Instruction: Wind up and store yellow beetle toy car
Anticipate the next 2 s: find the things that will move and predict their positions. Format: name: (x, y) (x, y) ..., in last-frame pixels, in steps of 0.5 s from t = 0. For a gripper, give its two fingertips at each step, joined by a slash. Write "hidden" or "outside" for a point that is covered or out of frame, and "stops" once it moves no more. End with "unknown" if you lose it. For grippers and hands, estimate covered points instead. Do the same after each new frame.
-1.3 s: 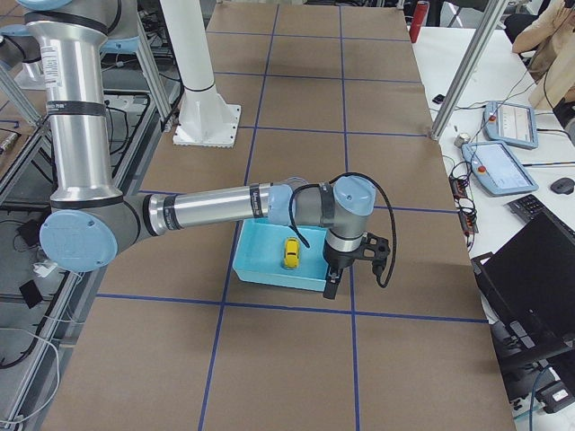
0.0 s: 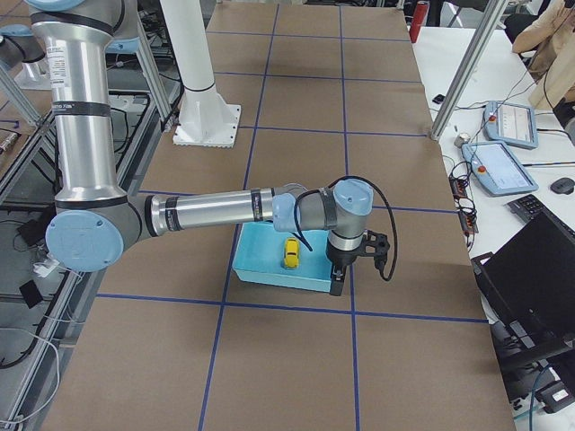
robot's right gripper: (337, 266)/(334, 294) (336, 263)/(333, 292) (335, 255)/(331, 284) stops

